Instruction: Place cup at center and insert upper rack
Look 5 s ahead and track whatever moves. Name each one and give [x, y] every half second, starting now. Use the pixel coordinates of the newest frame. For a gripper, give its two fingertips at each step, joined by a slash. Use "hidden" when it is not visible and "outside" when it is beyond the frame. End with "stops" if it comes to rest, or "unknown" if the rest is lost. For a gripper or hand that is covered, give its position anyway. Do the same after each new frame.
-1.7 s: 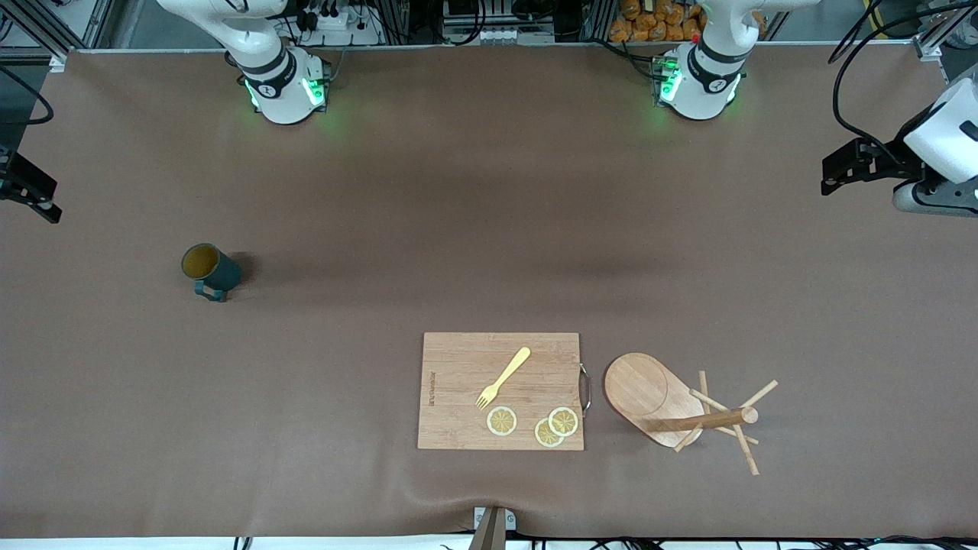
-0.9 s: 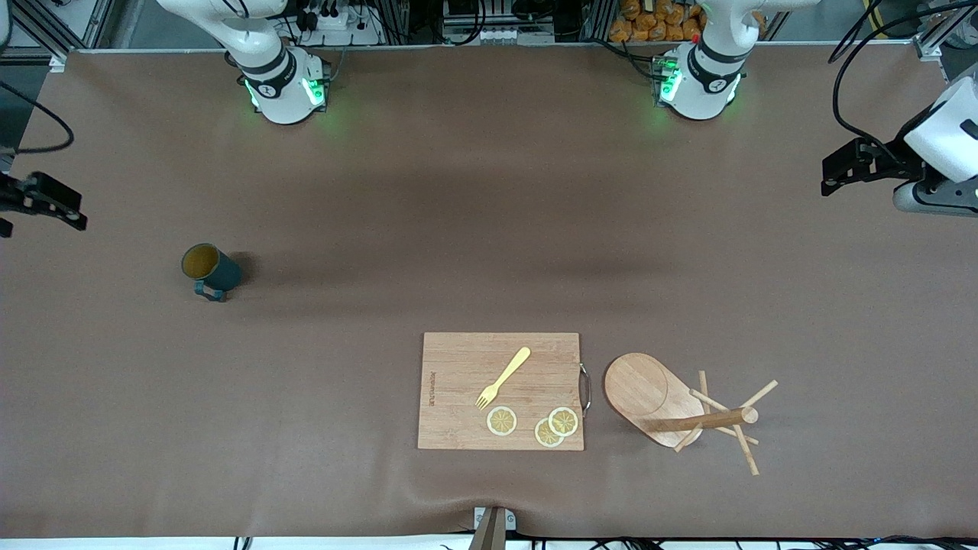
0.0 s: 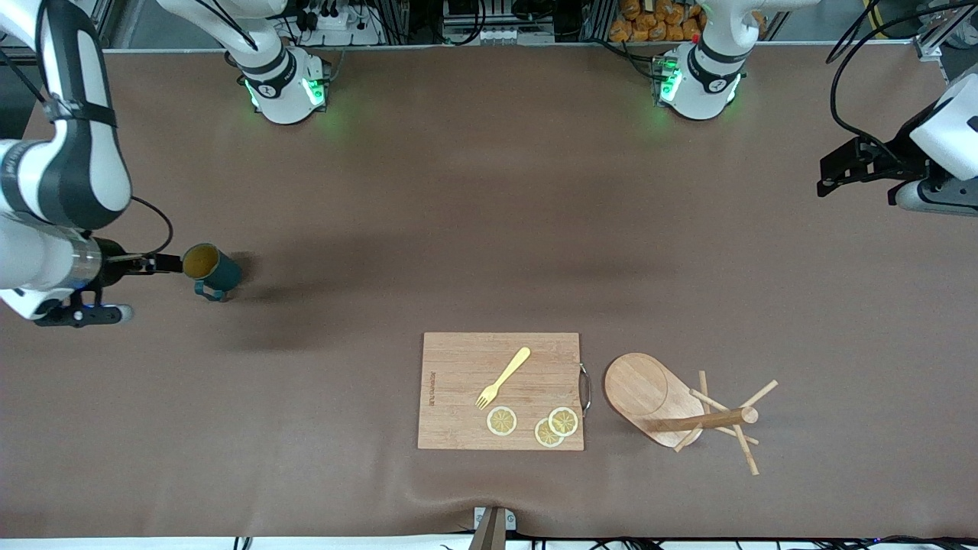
dark teal mug: [212, 270] [212, 270] [212, 270] [212, 270] [212, 270] [212, 270] [211, 270] [212, 264] [264, 243] [377, 212] [474, 205]
robot's right gripper: [127, 269]/[177, 267] [171, 271]/[210, 269] [203, 263]/[235, 263] [211, 250]/[229, 250] [221, 253]/[243, 251] [210, 257]/[232, 255] [209, 261]/[216, 260] [218, 253]/[220, 253] [263, 240]/[265, 240] [393, 218]/[394, 219] [492, 215]/[493, 217]

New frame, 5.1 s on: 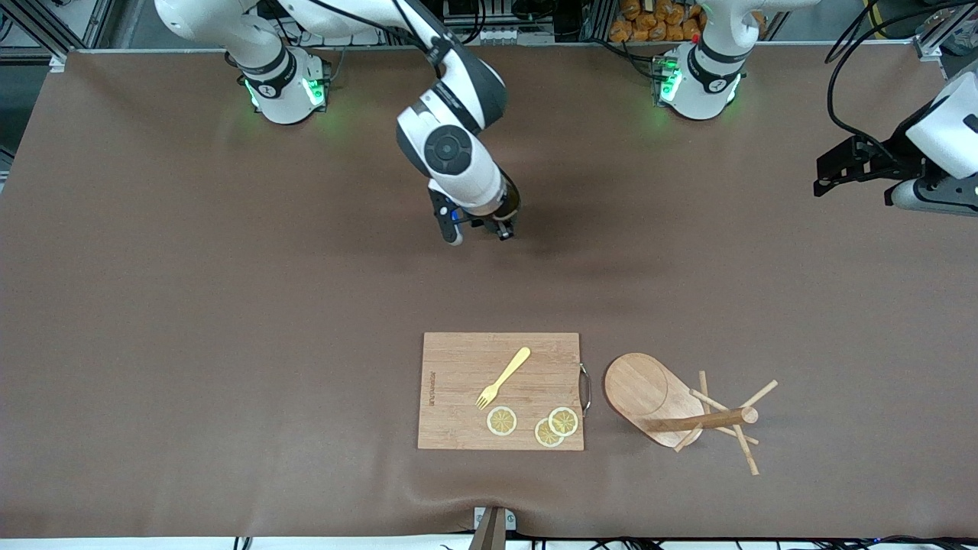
dark teal mug: [498, 205] [508, 222] stops
robot's left gripper: [817, 192]/[883, 200] [818, 192]/[883, 200] [817, 193]/[881, 200] [810, 196]/[874, 204] [794, 197]/[857, 206] [699, 200]/[756, 207] [619, 194]/[675, 195] [527, 179]/[582, 179] [466, 184]/[516, 178] [439, 191]/[481, 177] [441, 201]/[478, 184]
robot's right gripper: [507, 221]/[508, 222] [515, 234]/[515, 236] [516, 235]/[517, 239] [508, 212]/[514, 243] [420, 200]/[440, 245] [259, 223]/[300, 254] [127, 241]/[178, 252] [61, 246]/[114, 249] [72, 232]/[126, 232] [29, 218]/[89, 218] [19, 218]/[81, 217]

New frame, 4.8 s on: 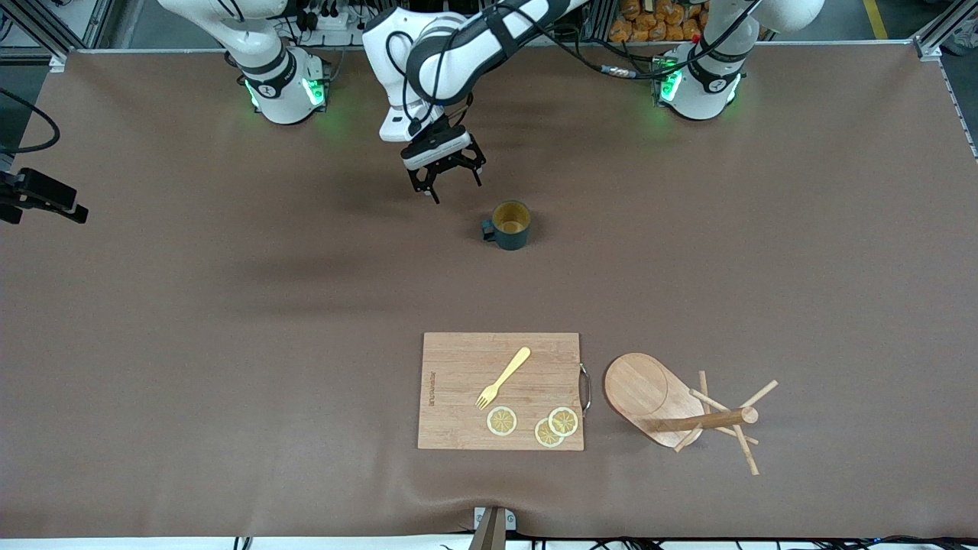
dark teal mug: [509, 225] [509, 225] [509, 225] [510, 226] [508, 230] [503, 234] [497, 238] [492, 245] [494, 253] [513, 270] [555, 288]
robot's left gripper: [439, 199]/[477, 183] [451, 205]/[487, 190] [456, 223]/[492, 211] [455, 237]/[492, 226] [457, 247]/[493, 236] [456, 252]/[492, 243] [468, 255]/[478, 253] [465, 259]/[468, 259] [462, 267]/[464, 266] [472, 280]/[475, 278] [505, 295]/[507, 293]
robot's right gripper: [22, 218]/[84, 217] [13, 211]/[77, 210] [7, 209]/[77, 206] outside/[68, 206] outside/[60, 206] stops

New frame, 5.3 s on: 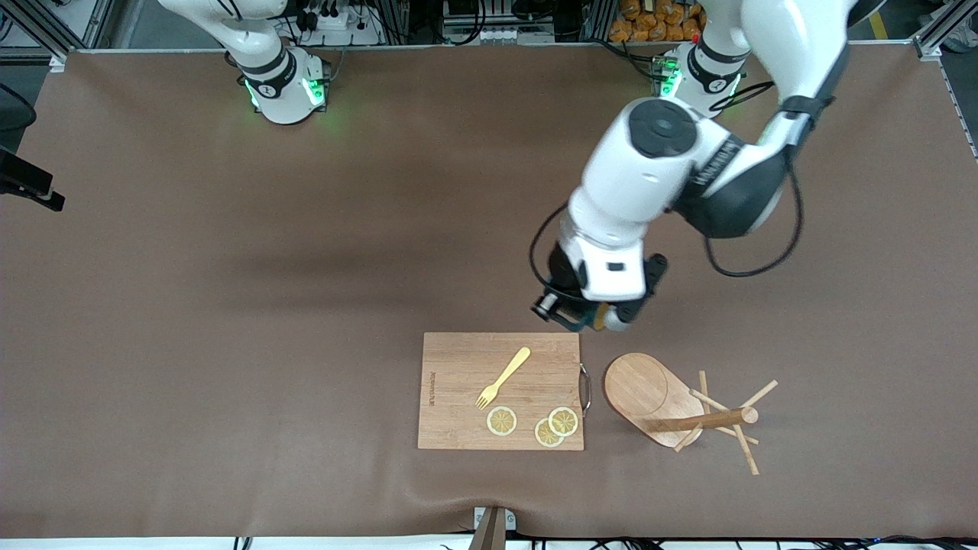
dark teal mug: [591, 310] [618, 335] [638, 370] [656, 398] [665, 398] [683, 400] [694, 401] stops
robot's left gripper: [543, 316]/[545, 314] [590, 349]/[591, 346] [617, 400]/[618, 397] [645, 432]/[645, 429] [652, 430]/[652, 427] [670, 433]/[669, 430] [689, 435]/[688, 432] [703, 447]/[695, 425] [729, 444]/[716, 394] [763, 377]/[776, 332] [764, 304]/[807, 275]

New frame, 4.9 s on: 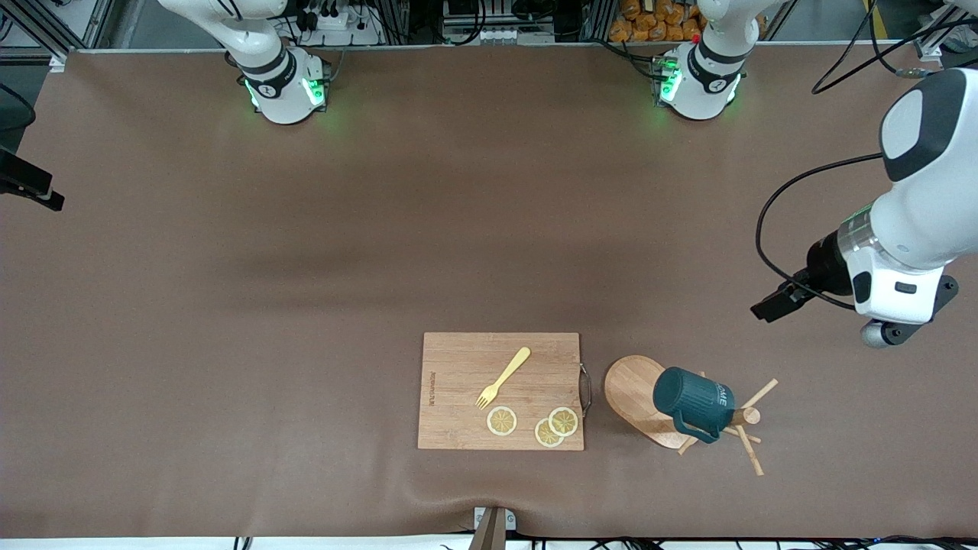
robot's left gripper: [758, 312]/[797, 281] [773, 261]/[827, 243] [795, 201]/[856, 195] [793, 175]/[858, 177] stops

